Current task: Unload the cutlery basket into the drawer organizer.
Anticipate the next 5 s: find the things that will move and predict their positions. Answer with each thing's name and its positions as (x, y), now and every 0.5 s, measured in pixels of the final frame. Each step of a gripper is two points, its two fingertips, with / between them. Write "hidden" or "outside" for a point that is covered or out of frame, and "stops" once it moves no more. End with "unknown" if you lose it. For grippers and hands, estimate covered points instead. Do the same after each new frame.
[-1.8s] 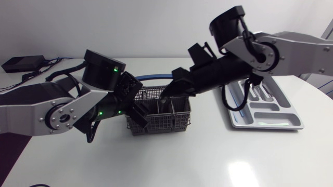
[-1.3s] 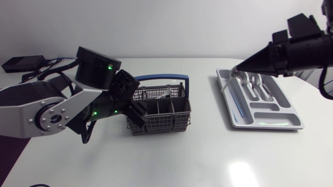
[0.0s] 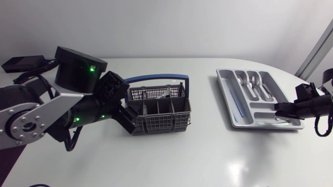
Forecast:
gray cutlery basket with blue handle: (158, 107) (158, 107) (158, 107) (158, 107) (157, 109) (159, 114) (162, 117) stops
small metal fork: (281, 120) (276, 122) (273, 123) stops
slender metal spoon: (180, 95) (180, 95) (180, 95) (180, 95) (181, 99) (185, 112) (188, 120) stops
wide metal spoon: (162, 97) (162, 97) (162, 97) (162, 97) (164, 99) (168, 106) (171, 112) stops
robot's left gripper: (126, 95)/(140, 108) (117, 99)/(131, 113) (120, 119)/(127, 128) (127, 124)/(130, 129) (126, 121)/(129, 124) (124, 113)/(126, 116) (125, 106)/(128, 109) (118, 104)/(123, 110) (120, 108)/(125, 115) (119, 110)/(125, 117) (119, 111)/(125, 118)
robot's right gripper: (274, 115)/(276, 116) (266, 105)/(281, 106) (227, 87)/(236, 86) (195, 81)/(196, 81) (181, 83)/(182, 83) (181, 102)/(182, 102) (189, 109)/(192, 108) (199, 111)/(206, 108) (196, 117)/(202, 113) (194, 116)/(199, 113) (193, 116)/(197, 113)

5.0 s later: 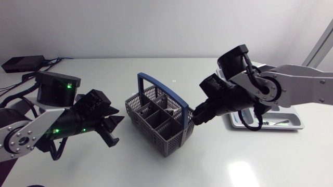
slender metal spoon: (188, 120) (187, 121) (187, 121) (187, 121) (188, 119) (190, 115) (229, 96) (270, 104) (272, 113) (273, 119) (274, 122)
robot's right gripper: (193, 116)/(197, 113) (193, 116)/(197, 113) (193, 116)/(197, 113) (192, 117)/(195, 114) (190, 116)/(191, 116) (195, 110)/(195, 110) (239, 87)/(239, 87) (282, 96)/(282, 96) (291, 108)/(291, 108) (284, 109)/(289, 111) (264, 98)/(278, 95)

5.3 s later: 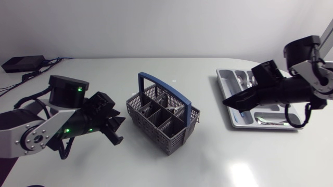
gray cutlery basket with blue handle: (163, 116) (163, 116) (163, 116) (154, 120) (152, 121) (152, 121) (152, 116) (153, 113) (155, 115) stops
wide metal spoon: (173, 110) (173, 111) (173, 113) (168, 120) (166, 121) (166, 121) (165, 118) (162, 116) (157, 122) (152, 126) (149, 126)
robot's left gripper: (120, 113)/(126, 119) (127, 106)/(132, 112) (130, 103)/(136, 108) (126, 95)/(131, 99) (114, 106)/(119, 113) (124, 139)/(127, 149) (133, 140)/(137, 149) (126, 123)/(130, 129) (120, 116)/(125, 122) (119, 110)/(124, 115) (107, 98)/(114, 104)
robot's right gripper: (223, 104)/(236, 98) (201, 112)/(206, 110) (193, 120)/(196, 118) (179, 143)/(183, 140) (190, 122)/(193, 119) (190, 112)/(194, 110) (180, 96)/(185, 94) (175, 86)/(179, 85) (182, 103)/(186, 102) (188, 121)/(192, 119) (190, 118)/(201, 113)

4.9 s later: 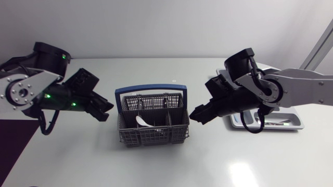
wide metal spoon: (149, 126) (149, 126) (149, 126) (149, 126) (149, 125) (147, 119) (145, 112) (150, 110) (165, 116) (178, 121) (180, 121)
robot's left gripper: (108, 101)/(114, 106) (120, 101)/(129, 107) (130, 113)/(139, 119) (133, 117)/(141, 122) (136, 120)/(141, 123) (138, 119)/(140, 121) (136, 108)/(137, 109) (134, 95)/(134, 95) (156, 107)/(156, 107) (165, 112)/(165, 112) (167, 113)/(167, 113)
robot's right gripper: (189, 119)/(199, 114) (198, 115)/(210, 109) (199, 118)/(212, 113) (199, 118)/(212, 113) (200, 120)/(212, 115) (200, 121)/(212, 116) (200, 122)/(213, 116) (206, 116)/(219, 106) (205, 125)/(218, 105) (184, 130)/(196, 109) (175, 127)/(183, 113)

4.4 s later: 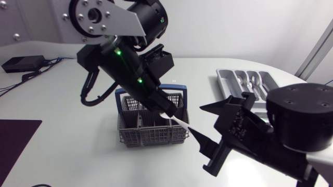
wide metal spoon: (177, 121) (179, 121) (181, 121) (183, 122) (211, 121) (239, 121) (269, 116) (282, 116) (278, 119) (274, 120) (274, 121)
robot's left gripper: (164, 112)/(164, 112) (167, 113)/(167, 113) (170, 116)/(170, 116) (169, 115)/(170, 116) (164, 105)/(172, 110) (136, 76)/(146, 81) (112, 72)/(123, 76) (99, 77)/(110, 81) (94, 84)/(105, 88) (93, 88)/(103, 92) (91, 102)/(102, 106)
robot's right gripper: (188, 130)/(201, 109) (176, 128)/(185, 112) (177, 123)/(181, 116) (178, 121)/(179, 119) (183, 128)/(184, 126) (220, 121)/(220, 120) (253, 120)/(253, 119) (271, 114)/(271, 113) (266, 123)/(266, 122) (269, 118)/(270, 111) (267, 105)/(271, 94)

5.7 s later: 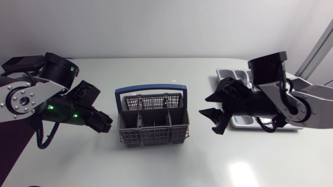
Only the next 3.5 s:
gray cutlery basket with blue handle: (153, 117) (157, 114) (163, 108) (164, 106) stops
robot's left gripper: (104, 117)/(113, 122) (115, 117)/(123, 123) (124, 107)/(132, 112) (125, 105)/(133, 111) (108, 96)/(123, 104) (70, 87)/(94, 96) (56, 98)/(83, 107) (51, 104)/(79, 113)
robot's right gripper: (199, 113)/(206, 101) (189, 124)/(196, 113) (194, 118)/(201, 108) (195, 116)/(202, 106) (204, 112)/(217, 97) (248, 94)/(271, 81) (264, 102)/(294, 90) (264, 111)/(295, 103)

